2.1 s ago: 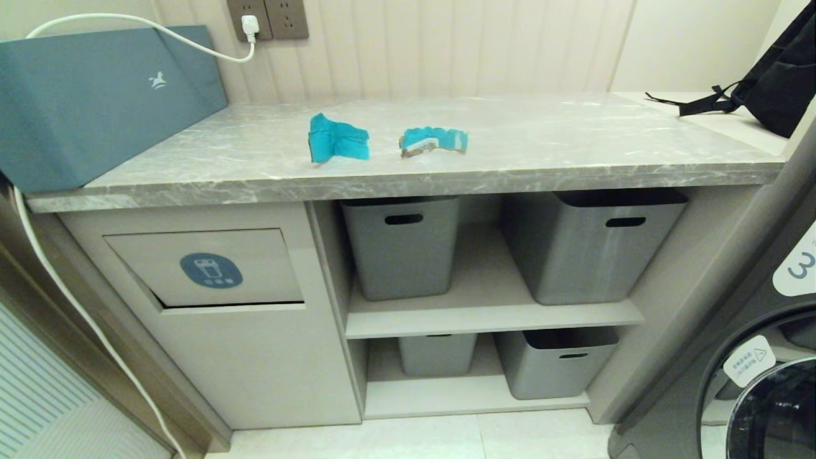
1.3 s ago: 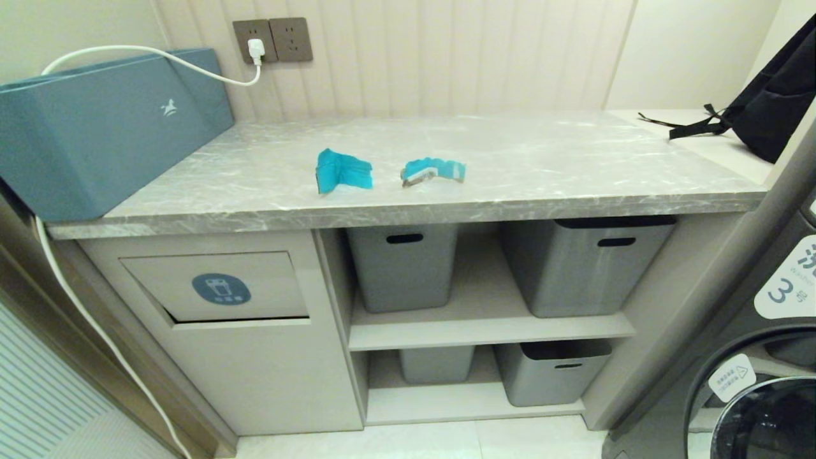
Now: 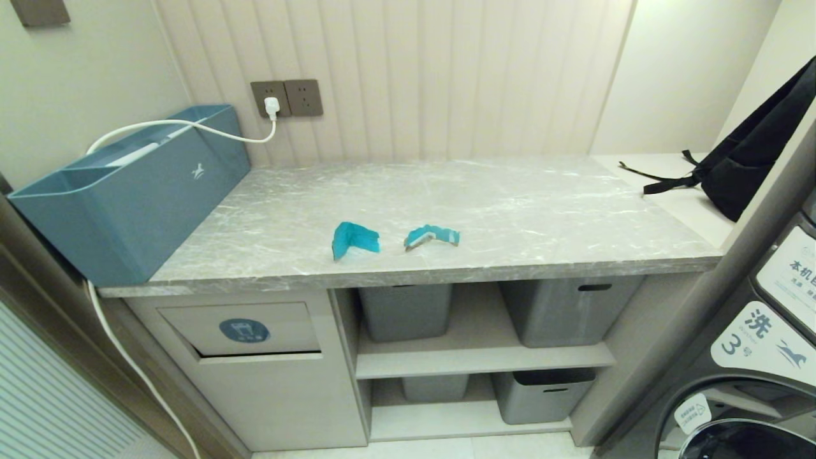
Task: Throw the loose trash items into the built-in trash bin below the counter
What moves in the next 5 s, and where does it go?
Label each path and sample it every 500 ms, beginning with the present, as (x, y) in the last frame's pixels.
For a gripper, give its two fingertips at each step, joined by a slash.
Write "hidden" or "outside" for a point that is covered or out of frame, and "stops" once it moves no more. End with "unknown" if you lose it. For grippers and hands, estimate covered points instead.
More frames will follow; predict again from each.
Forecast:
teal cardboard scrap: (353, 238) (345, 266) (338, 290) (337, 293) (337, 293) (337, 293) (337, 293) (337, 294) (337, 295) (286, 288) (180, 295)
trash bin flap with blue label: (241, 329) (225, 359) (211, 386) stops
robot's left gripper: outside outside outside outside (134, 353)/(153, 367) (241, 334)/(281, 366) (265, 295)/(314, 323) (292, 281)/(342, 308) (310, 284)/(339, 299) (315, 286)/(317, 287) (194, 289)/(196, 290)

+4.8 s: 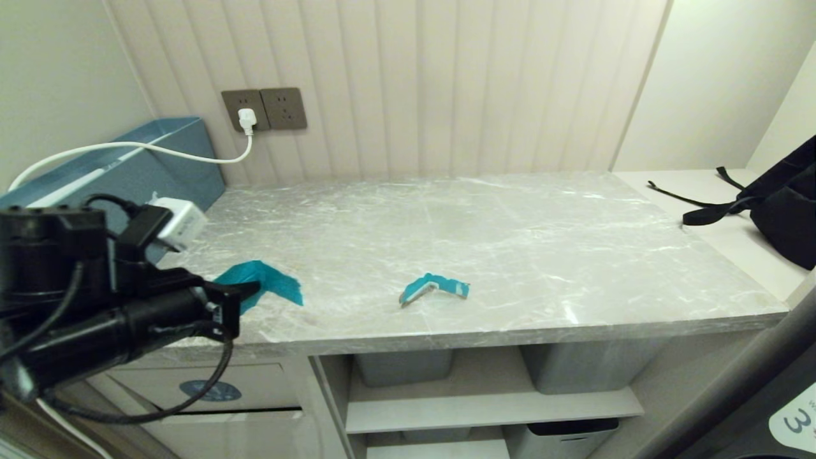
trash bin flap with blue label: (208, 389) (208, 389) (208, 389) (208, 389) (208, 389) (218, 371) (241, 335) (255, 313) stops
robot's left gripper: (260, 283)/(261, 284) (68, 358)/(71, 359) outside outside stops

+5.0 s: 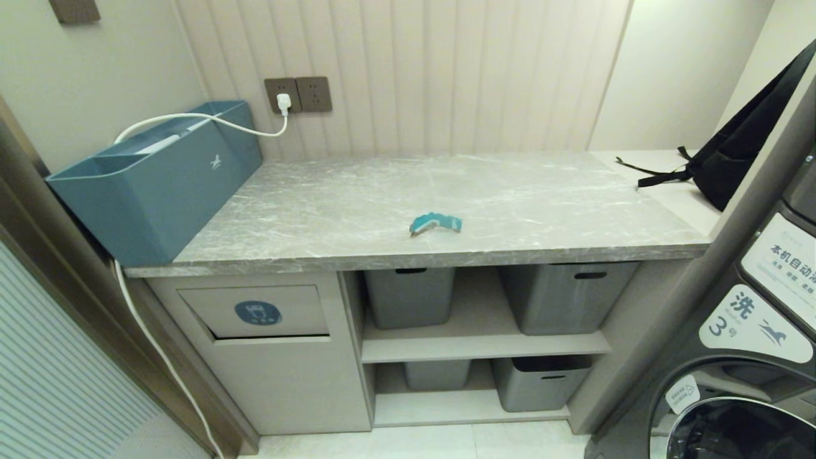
trash bin flap with blue label: (255, 311) (255, 311) (255, 311) (241, 336) (228, 359) (224, 366) (224, 366) (227, 360) (249, 324) (260, 299) (255, 277)

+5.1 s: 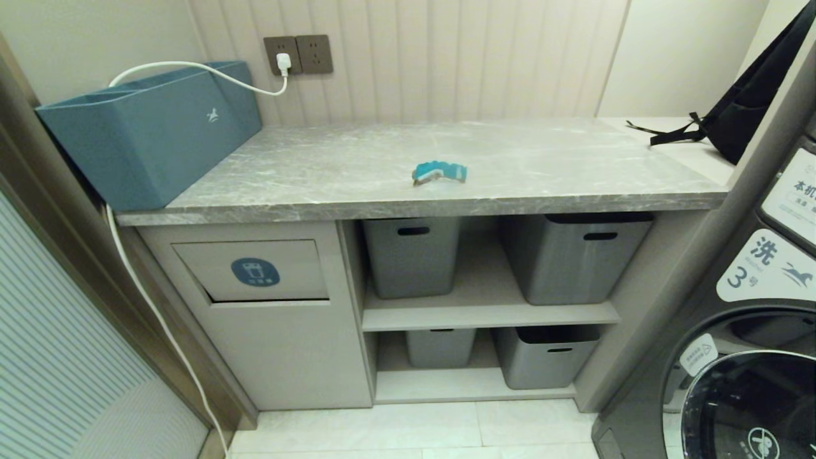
teal cardboard scrap: hidden hidden hidden hidden (120, 235) (192, 219) (218, 244) (238, 241) (246, 229) (250, 228) (254, 230)
trash bin flap with blue label: (252, 270) (241, 244) (229, 219) (223, 207) stops
robot's left gripper: outside outside outside outside (121, 245)/(123, 245) (196, 221)/(198, 221) (213, 250)/(214, 250) (230, 247)/(231, 246) (242, 231)/(244, 231) (248, 238)/(249, 238) (248, 229)/(249, 229)

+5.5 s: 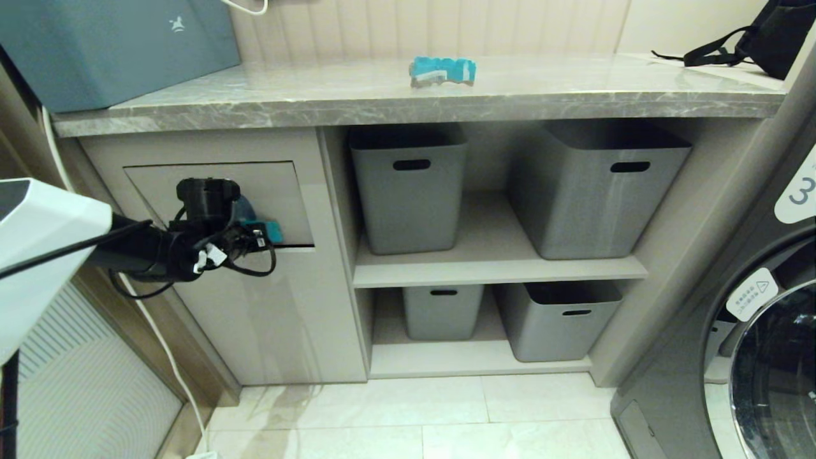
teal cardboard scrap: (258, 232) (258, 225) (258, 217) (259, 210) (261, 210) (259, 210) (262, 212) (273, 216) (283, 222) (290, 231) hidden
trash bin flap with blue label: (223, 207) (223, 207) (223, 207) (223, 206) (225, 201) (226, 197) (227, 195) stops
robot's left gripper: (250, 236)/(251, 236) (247, 232)/(248, 232) (249, 217)/(250, 217) (257, 213)/(259, 213) (260, 215)/(261, 215) (255, 213)/(256, 213) (257, 216)/(258, 216) (248, 215)/(272, 215) (249, 213)/(286, 215) (246, 211)/(287, 214) (241, 205)/(283, 208)

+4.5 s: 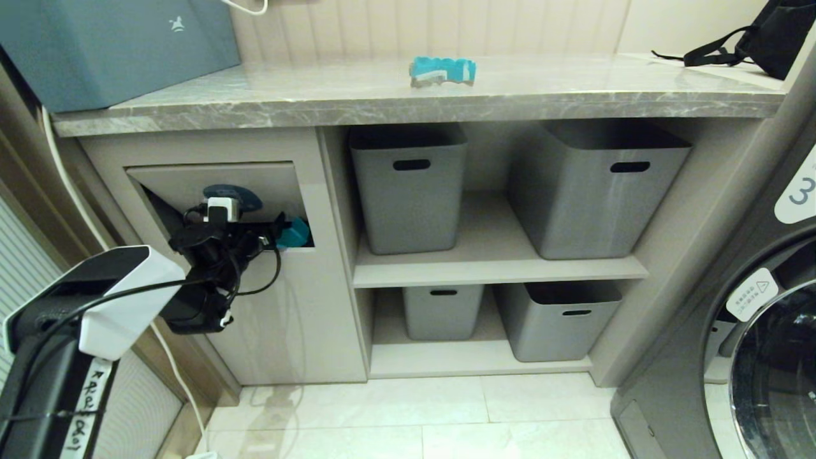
robot's left gripper: (246, 211)/(286, 214) (241, 204)/(284, 208) (241, 209)/(284, 212) (239, 215)/(286, 217) (232, 211)/(282, 211) (220, 198)/(274, 199) (213, 187)/(269, 188) (219, 209)/(274, 212) (209, 189)/(270, 193) (165, 235)/(237, 243) (84, 356)/(174, 372)

